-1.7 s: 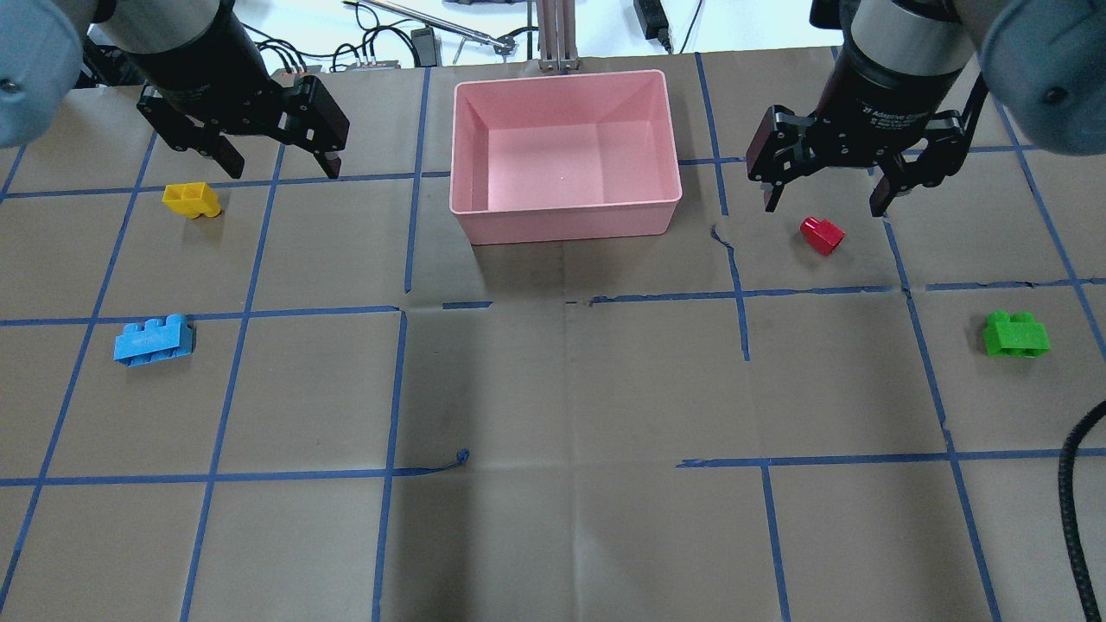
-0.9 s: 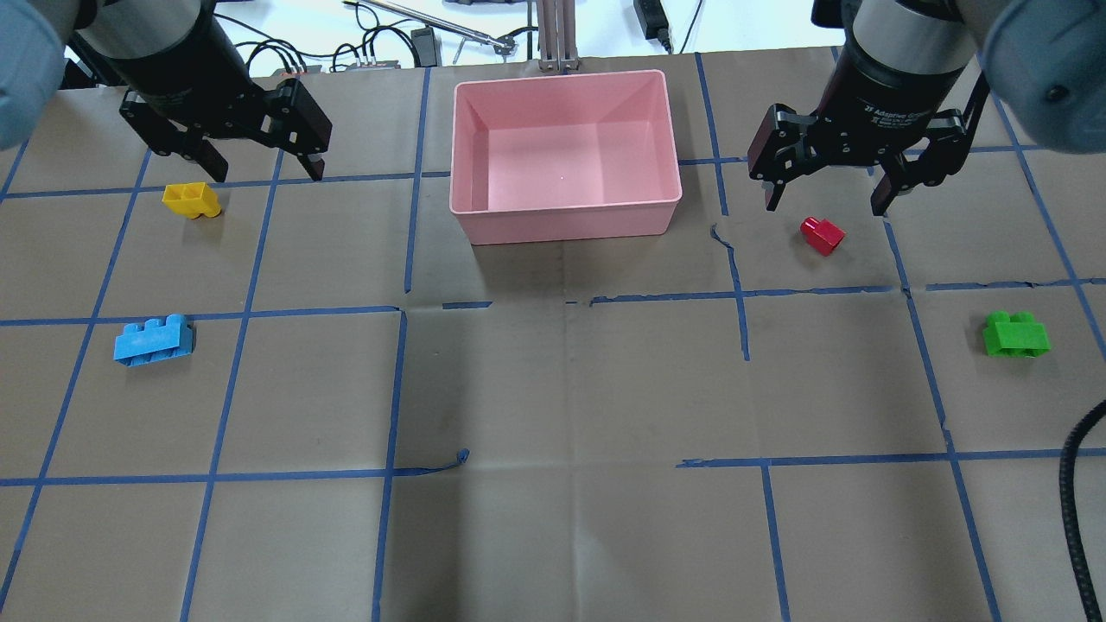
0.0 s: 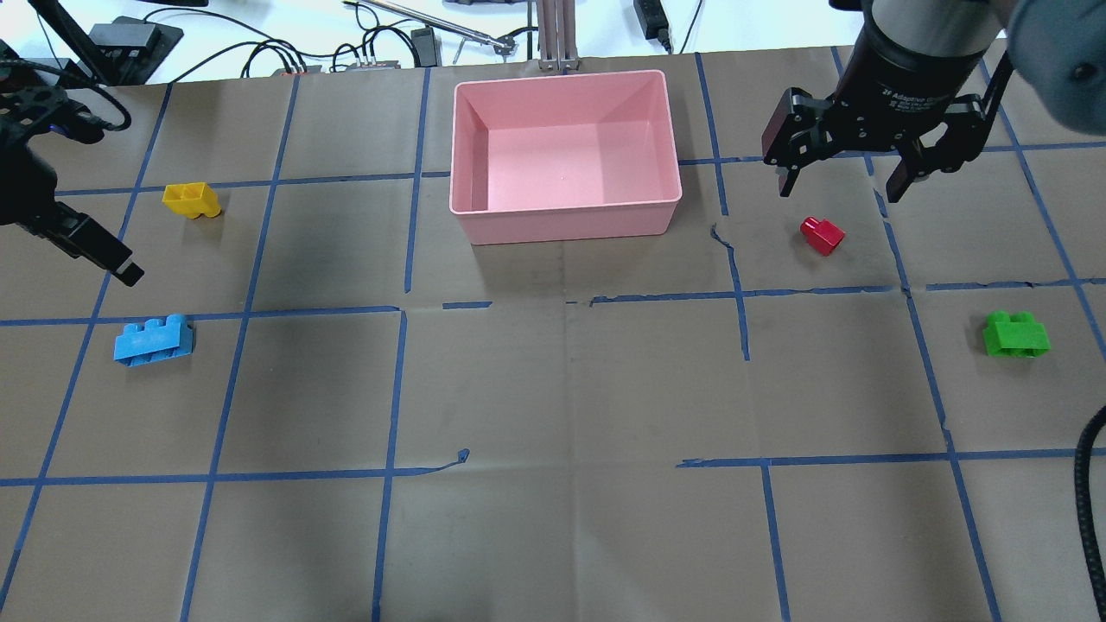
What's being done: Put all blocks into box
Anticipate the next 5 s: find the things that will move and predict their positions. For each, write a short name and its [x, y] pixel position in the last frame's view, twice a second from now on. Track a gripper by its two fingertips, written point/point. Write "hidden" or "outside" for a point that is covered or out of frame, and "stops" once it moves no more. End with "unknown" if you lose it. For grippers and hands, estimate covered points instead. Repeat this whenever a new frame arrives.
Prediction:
blue block: [154, 340] [154, 340] [154, 340] [154, 340] [154, 340] [155, 341] [153, 337] [145, 326] [146, 298] [216, 221] [314, 171]
green block: [1016, 335] [1016, 335] [1016, 335] [1016, 335] [1016, 335] [1016, 335] [1016, 335] [1016, 335] [1017, 335] [1028, 333] [1038, 264]
robot's left gripper: [86, 253]/[137, 277] [80, 261]/[100, 305] [115, 285]/[121, 332] [145, 308]/[148, 356] [152, 311]/[155, 359] [158, 317]/[160, 361] [160, 321]/[163, 352] [155, 319]/[155, 322] [157, 292]/[157, 295] [227, 216]/[227, 219] [339, 158]/[340, 161]
robot's right gripper: [786, 191]/[884, 197] [872, 174]/[971, 185] [1040, 181]/outside outside [1059, 274]/outside [1004, 304]/[1070, 308] [985, 315]/[1049, 324] [980, 322]/[1043, 331] [983, 327]/[1035, 335] [998, 324]/[1044, 329] [1011, 249]/[1061, 249]

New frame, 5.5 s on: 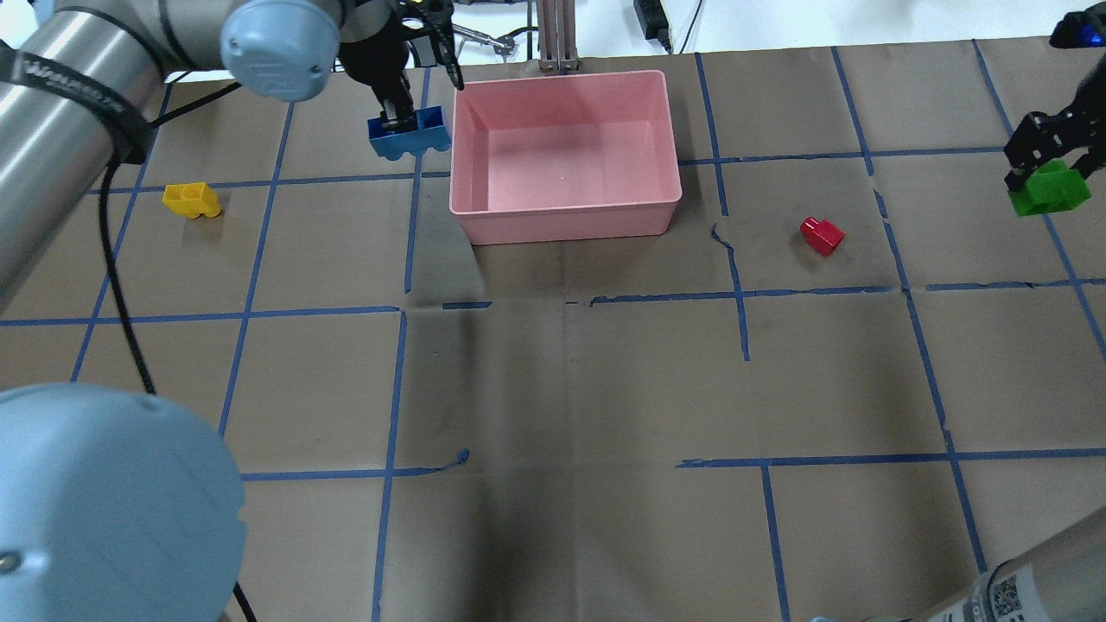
blue block: [410, 133] [480, 161] [533, 185] stops
green block: [1049, 188] [975, 160] [901, 137] [804, 122] [704, 117] [652, 160] [624, 183] stops
yellow block: [192, 200] [192, 200] [192, 200] [192, 200] [192, 200] [192, 200] [193, 199] [196, 198] [229, 161] [310, 127] [394, 114]
robot's left gripper: [465, 109]/[465, 112] [517, 122]/[517, 128] [415, 81]/[424, 122] [231, 87]/[250, 127] [159, 135]/[164, 176] [167, 151]/[161, 194] [187, 172]/[179, 213] [193, 186]/[188, 210] [219, 159]/[216, 176] [303, 116]/[301, 134] [394, 104]/[396, 123]
robot's right gripper: [983, 157]/[1036, 153] [900, 139]/[953, 134] [871, 137]/[924, 133] [747, 110]/[797, 109] [612, 133]/[657, 133] [594, 155]/[642, 155] [596, 128]/[658, 128] [667, 99]/[736, 99] [780, 132]/[845, 122] [804, 175]/[855, 153] [788, 216]/[834, 192]

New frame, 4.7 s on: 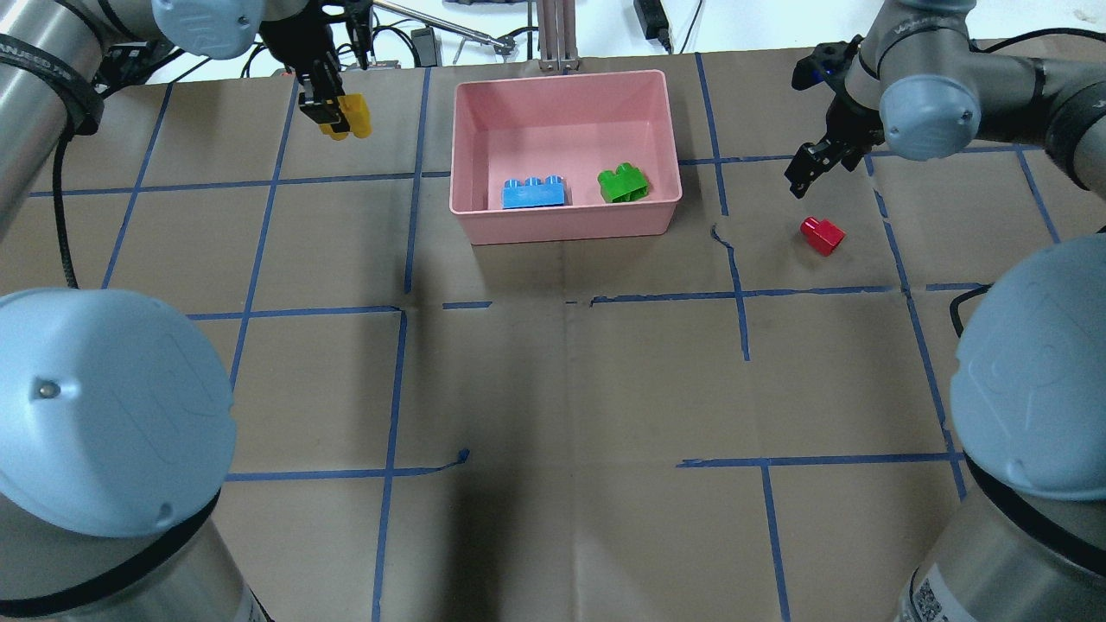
yellow block: [344, 117] [420, 113] [492, 141] [513, 139] stops
red block: [823, 235] [823, 235] [823, 235] [827, 235] [832, 225] [824, 156] [756, 108] [655, 119] [606, 143] [583, 130] [579, 124]
robot's left gripper: [338, 110]/[337, 128] [418, 104]/[423, 123] [489, 130]/[494, 148] [487, 129]/[500, 165] [419, 115]/[454, 159] [339, 136]/[400, 170] [268, 183]/[348, 199] [258, 195]/[345, 193] stops
robot's right gripper: [797, 191]/[845, 168] [786, 227]/[831, 203] [790, 250]/[831, 228] [808, 241]/[830, 229] [813, 231]/[831, 221] [824, 158]/[846, 152] [743, 97]/[767, 98] [628, 118]/[651, 121] [604, 141]/[649, 146] [607, 120]/[668, 127] [670, 107]/[743, 107]

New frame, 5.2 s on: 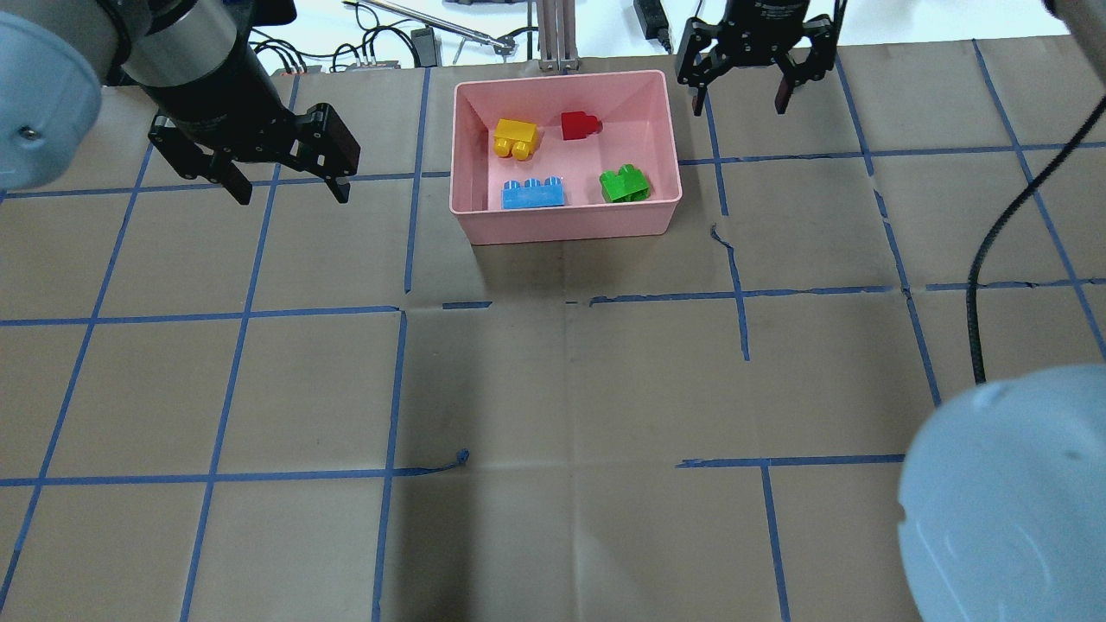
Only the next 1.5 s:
robot's right gripper: [708, 119]/[785, 118] [752, 183]/[841, 182] [764, 182]/[856, 181] [766, 181]/[859, 179]

